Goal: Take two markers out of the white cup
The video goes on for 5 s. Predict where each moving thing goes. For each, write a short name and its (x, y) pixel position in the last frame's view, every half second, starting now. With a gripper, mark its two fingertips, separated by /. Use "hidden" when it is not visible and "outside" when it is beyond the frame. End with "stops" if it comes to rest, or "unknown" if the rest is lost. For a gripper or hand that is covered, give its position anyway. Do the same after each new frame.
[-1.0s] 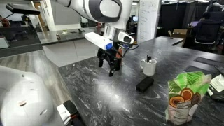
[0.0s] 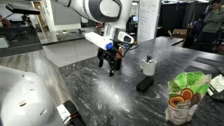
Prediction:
robot gripper: (100, 67)/(111, 76) (108, 65)/(121, 71) (121, 60)/(136, 63) (129, 55)/(145, 55) (130, 55)/(146, 55) (131, 54)/(146, 54) (134, 53)/(149, 53) (137, 54)/(152, 54) (140, 57)/(154, 57) (144, 58)/(153, 58) (148, 59)/(151, 59)

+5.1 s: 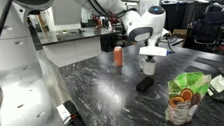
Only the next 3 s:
white marker with black cap: (149, 64) (149, 57) (150, 51) (144, 54) (133, 63) (123, 72) (108, 74)
white marker with black cap: (150, 64) (151, 58) (151, 51) (146, 53) (136, 62) (127, 70) (127, 72)
robot gripper: (149, 59)/(151, 59) (149, 52)/(151, 52) (149, 45)/(151, 45) (143, 47)/(146, 47) (134, 55)/(138, 56) (126, 63)/(130, 64) (126, 57)/(137, 58)

